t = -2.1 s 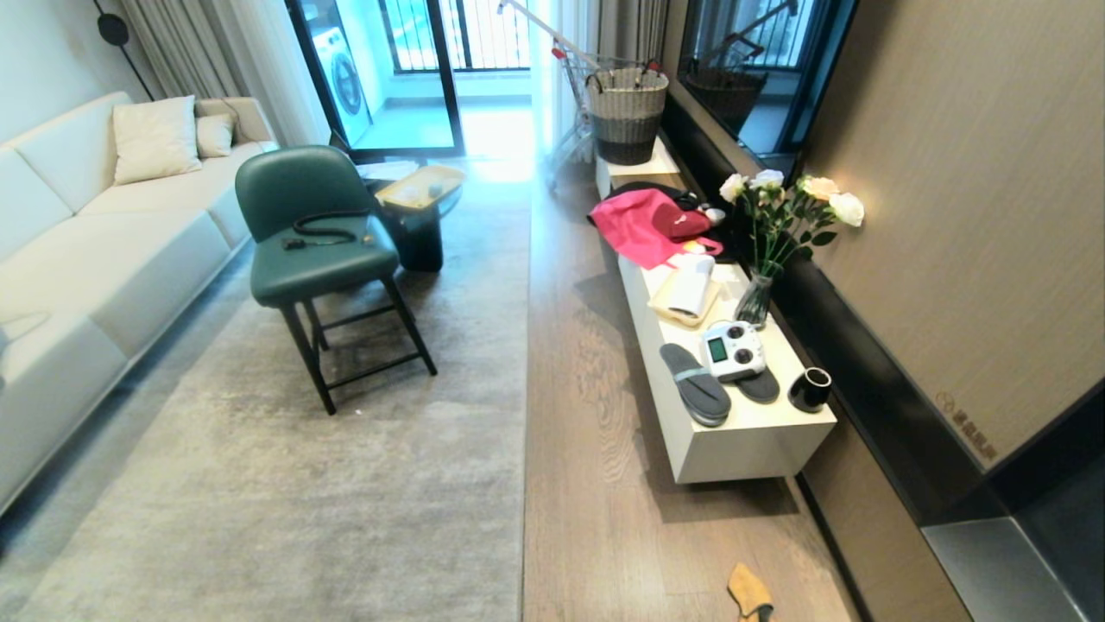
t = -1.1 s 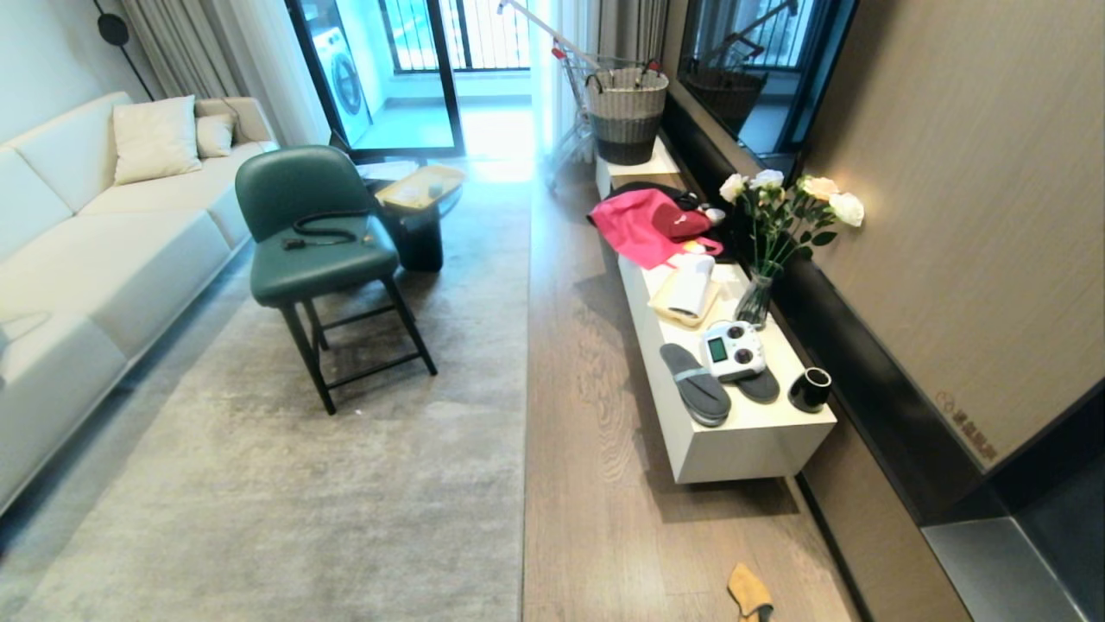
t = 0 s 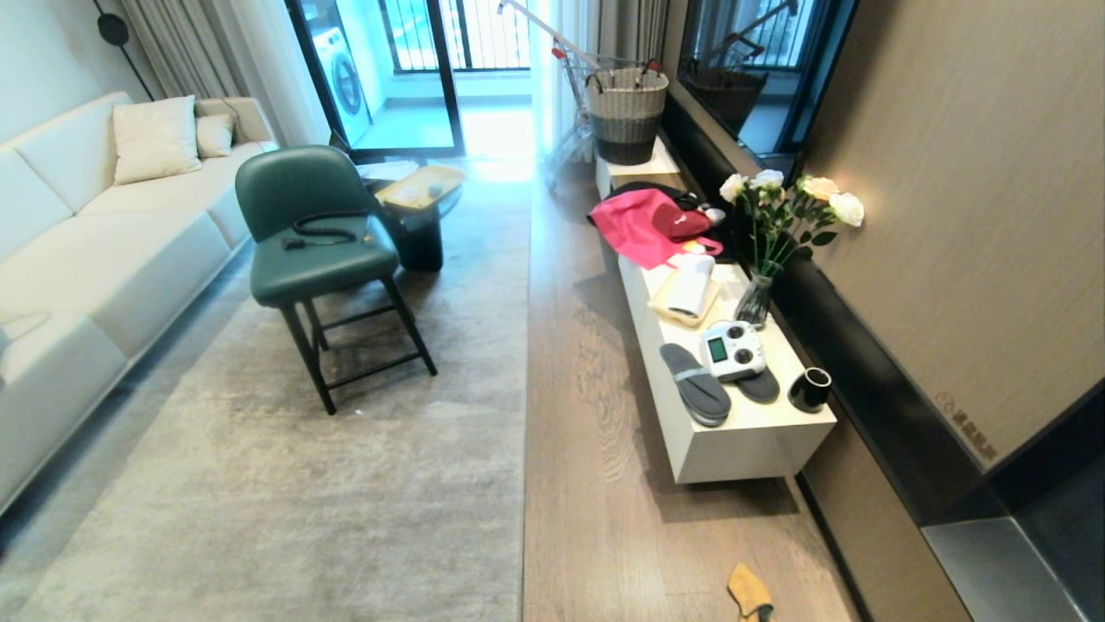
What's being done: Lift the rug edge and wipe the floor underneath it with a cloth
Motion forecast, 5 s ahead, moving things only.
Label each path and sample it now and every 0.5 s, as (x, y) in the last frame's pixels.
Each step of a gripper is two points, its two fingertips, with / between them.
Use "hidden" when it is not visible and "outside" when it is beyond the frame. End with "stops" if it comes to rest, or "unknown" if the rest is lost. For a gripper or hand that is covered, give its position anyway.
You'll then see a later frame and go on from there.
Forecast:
orange and grey cloth: (751, 598) (751, 598) (754, 596) (758, 594) (763, 591) (771, 586) (782, 578) (792, 567) (801, 558) (806, 553) (807, 551)

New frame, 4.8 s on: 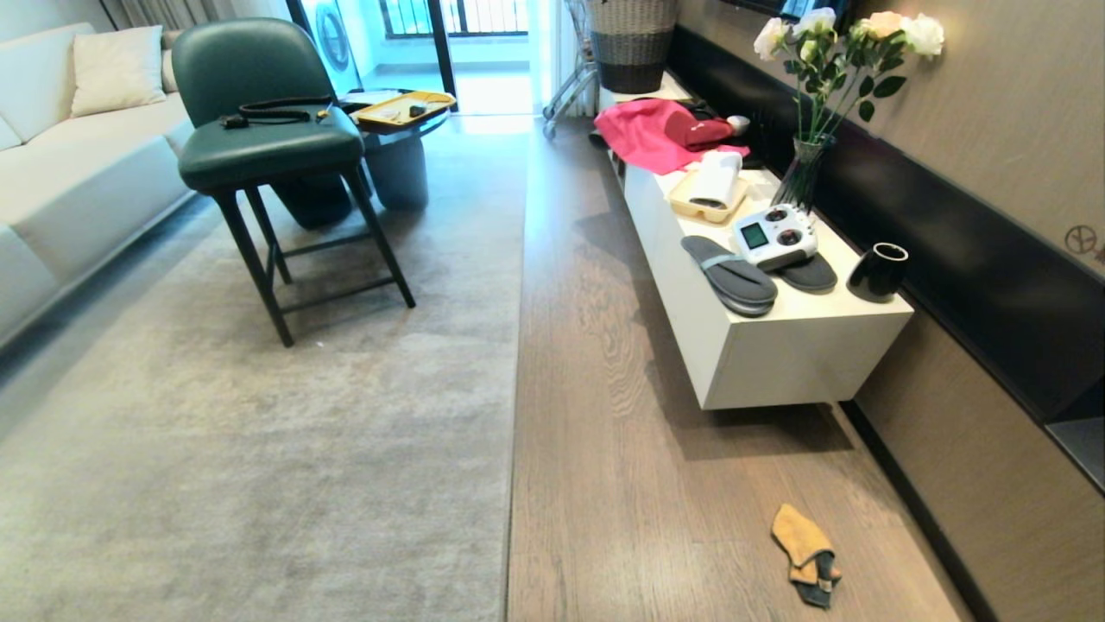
orange and grey cloth: (806, 553) (808, 549) (808, 549) (808, 549) (808, 549) (808, 549) (808, 549) (811, 530) (815, 507) (821, 483) (829, 461)

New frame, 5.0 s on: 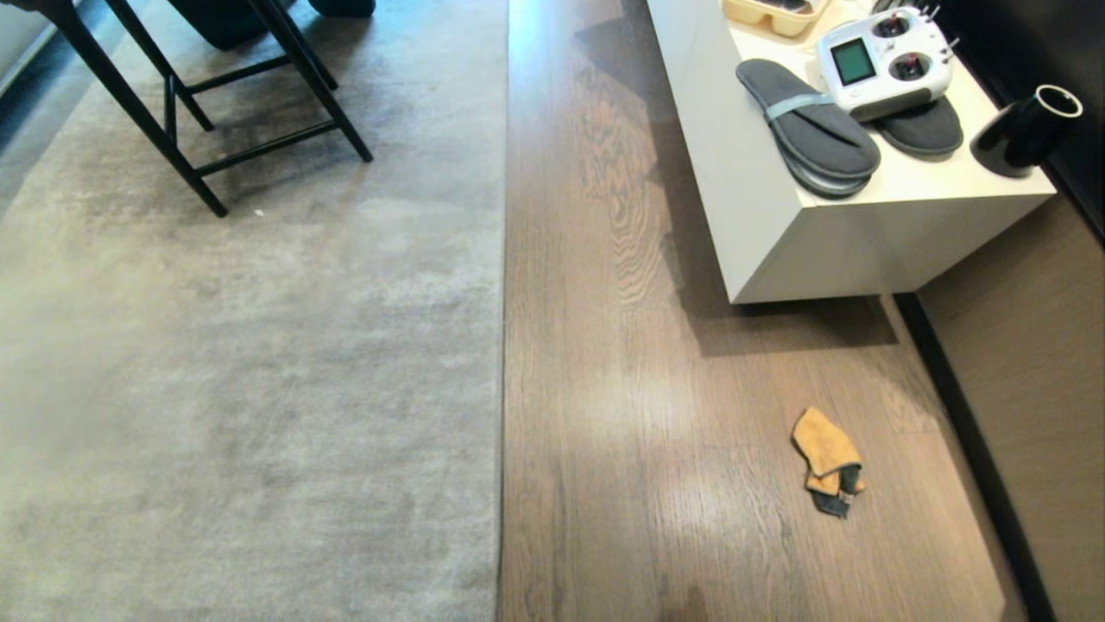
orange and grey cloth: (829, 461) (840, 439) (852, 417) (869, 397) (890, 378) (915, 359) (948, 340) (964, 332) stops

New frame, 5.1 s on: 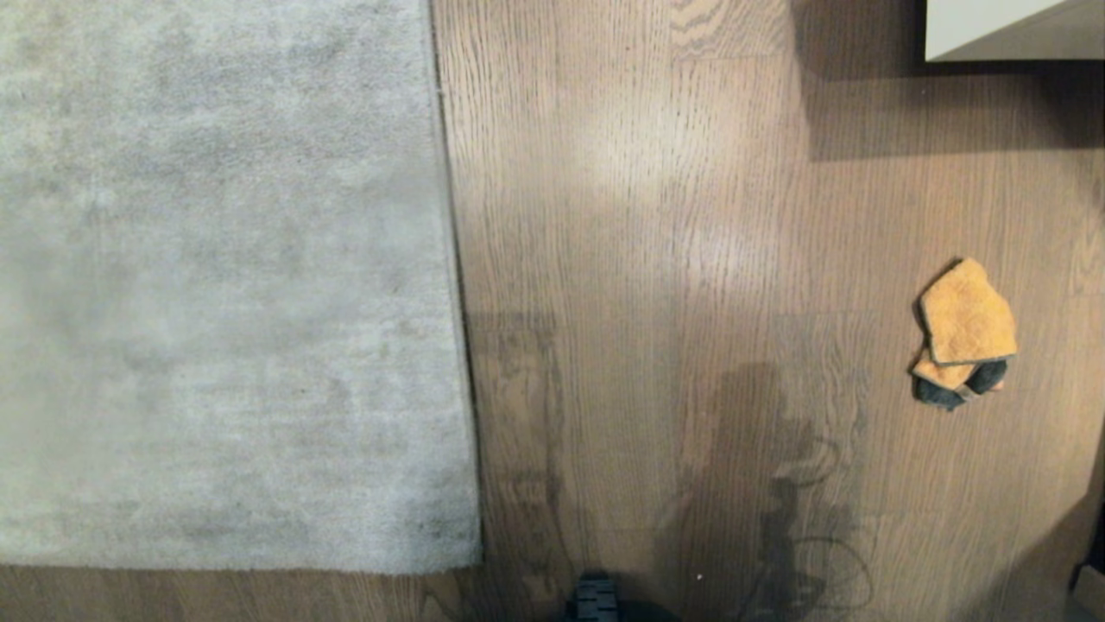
robot's right gripper: outside outside outside outside outside outside (1100, 529)/(1103, 528) (1068, 421)/(1071, 422) (1021, 358)/(1076, 360) (1002, 352)/(1090, 354) (970, 369)/(1059, 372)

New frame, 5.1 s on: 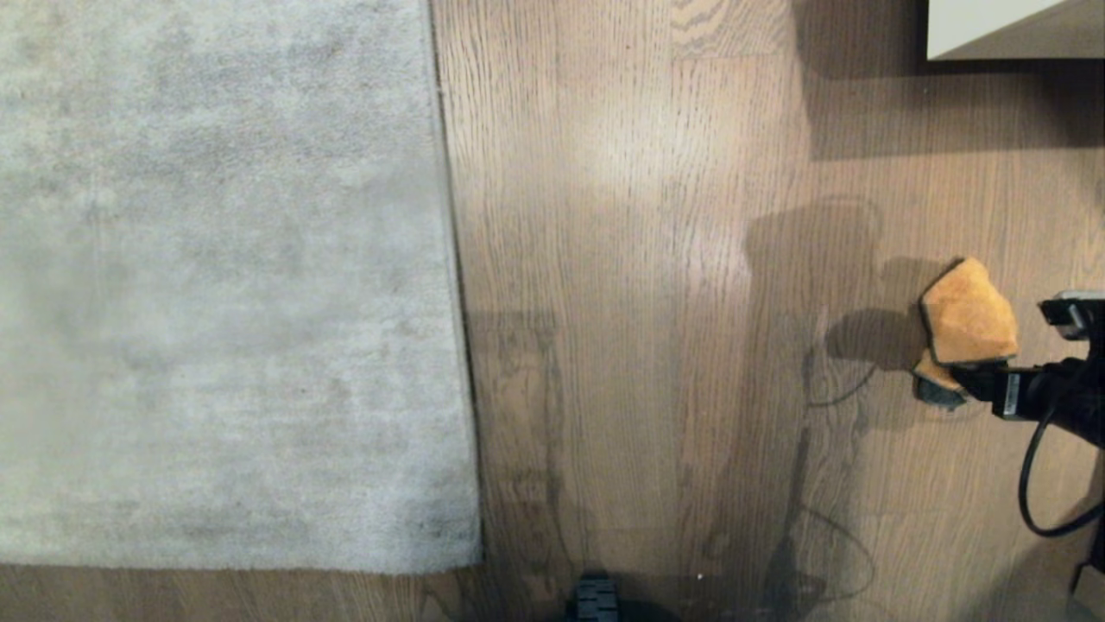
orange and grey cloth: (965, 332) (965, 332) (965, 332) (965, 332) (967, 327) (975, 312) (987, 300) (1011, 298) (1035, 295) (1057, 307) (1073, 346)
robot's right gripper: (967, 373)/(1056, 376) (952, 371)/(1040, 374) (945, 367)/(1032, 370) (938, 365)/(1023, 366) (954, 355)/(1004, 356) (977, 348)/(985, 348) (995, 333)/(1003, 333) (1012, 325)/(1021, 325) (1038, 322)/(1048, 322) (1075, 345)/(1086, 344) outside

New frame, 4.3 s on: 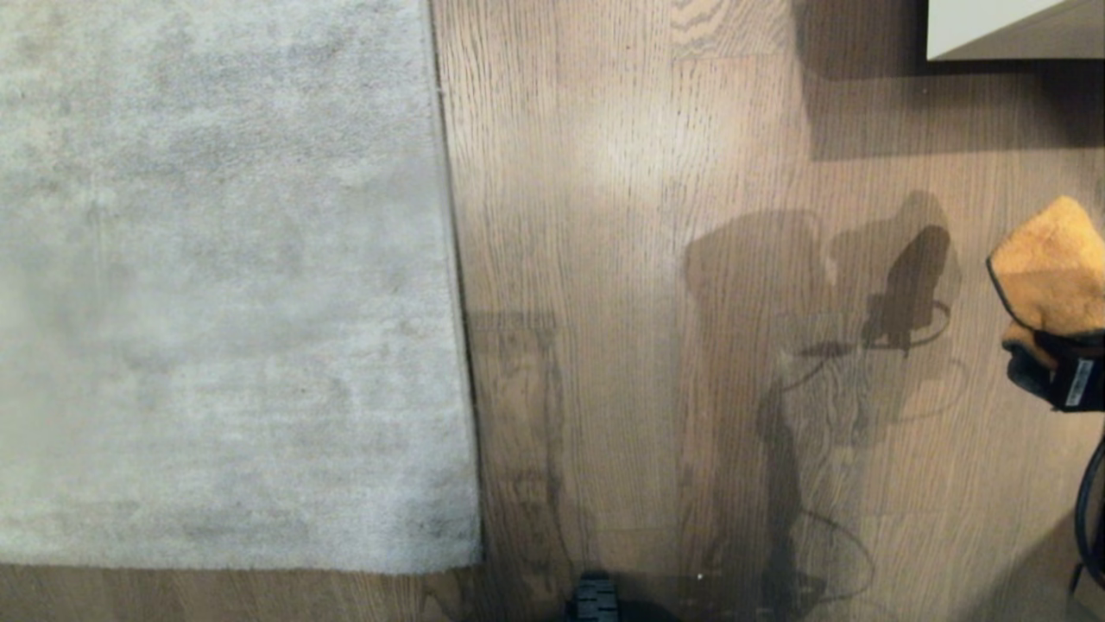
orange and grey cloth: (1052, 294) (1068, 333) (1084, 373) (1097, 415) (1099, 454) (1097, 486) (1095, 518) (1095, 545) (1095, 573) (1095, 583) (1095, 584)
robot's right gripper: (1062, 336)/(1073, 336) outside outside outside outside outside outside outside outside stops

